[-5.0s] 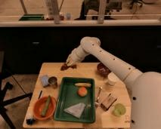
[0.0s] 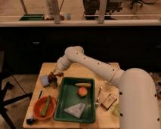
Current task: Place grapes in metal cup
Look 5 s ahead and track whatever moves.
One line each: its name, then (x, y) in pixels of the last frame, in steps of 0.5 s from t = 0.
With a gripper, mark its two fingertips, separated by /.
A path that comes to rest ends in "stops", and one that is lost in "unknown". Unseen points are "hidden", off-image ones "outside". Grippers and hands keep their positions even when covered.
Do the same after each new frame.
bunch of red grapes: (55, 77) (54, 76) (53, 75) (53, 74) (52, 75) (52, 76) (51, 77) (51, 79) (52, 79) (53, 80) (51, 82)
robot's right gripper: (54, 73)/(53, 72) (53, 73)/(53, 72) (53, 72)/(52, 71) (52, 72)/(52, 71) (51, 72)/(50, 72) (50, 74)/(50, 73) (49, 75)/(48, 74) (49, 75)/(48, 75) (51, 78)/(47, 74) (56, 81)/(45, 71) (56, 81)/(45, 70)

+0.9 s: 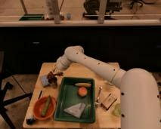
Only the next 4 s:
bunch of red grapes: (54, 75) (53, 74) (52, 75) (52, 76) (51, 77) (51, 78) (51, 79) (52, 80) (51, 81)
robot's right gripper: (53, 72)/(53, 71) (52, 72)/(52, 71) (51, 72)/(50, 71) (50, 73)/(50, 72) (49, 74)/(48, 74) (49, 75)/(48, 75) (51, 77)/(48, 75) (55, 80)/(45, 72) (56, 81)/(45, 70)

